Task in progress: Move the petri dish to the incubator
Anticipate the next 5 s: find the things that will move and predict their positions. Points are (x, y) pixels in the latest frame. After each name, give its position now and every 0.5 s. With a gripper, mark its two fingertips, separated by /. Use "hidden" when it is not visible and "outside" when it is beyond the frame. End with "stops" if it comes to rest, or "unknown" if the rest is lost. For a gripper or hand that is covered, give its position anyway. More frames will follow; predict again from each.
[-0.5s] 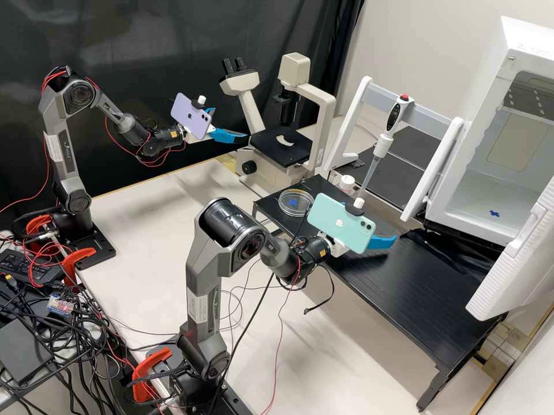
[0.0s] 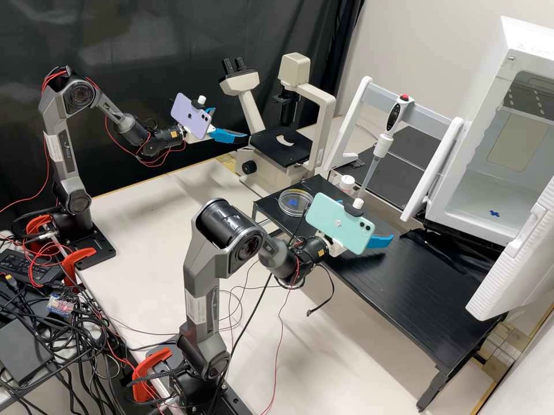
clear petri dish: (295, 202) (295, 202) (295, 202) (295, 202) (295, 202) (295, 202) (294, 201) (300, 207) (388, 229) (461, 231) (498, 222)
robot's right gripper: (389, 239)/(344, 207) (357, 204)/(306, 181) (321, 207)/(270, 194) (319, 215)/(269, 200) (311, 212)/(279, 202) (312, 211)/(280, 201) (312, 210)/(280, 201) (323, 214)/(291, 204) (402, 241)/(369, 220) (478, 249)/(445, 222) (521, 238)/(488, 209)

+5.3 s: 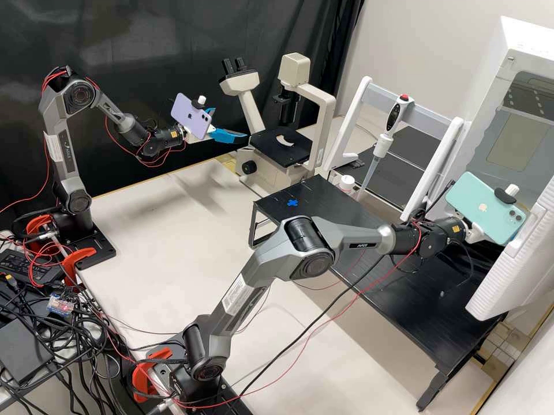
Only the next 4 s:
robot's right gripper: (532, 231)/(501, 202) (537, 221)/(506, 194) (520, 218)/(488, 194) (515, 224)/(484, 201) (518, 229)/(469, 194) (508, 233)/(461, 198) (513, 251)/(467, 205) (483, 235)/(431, 187) (400, 214)/(349, 176)

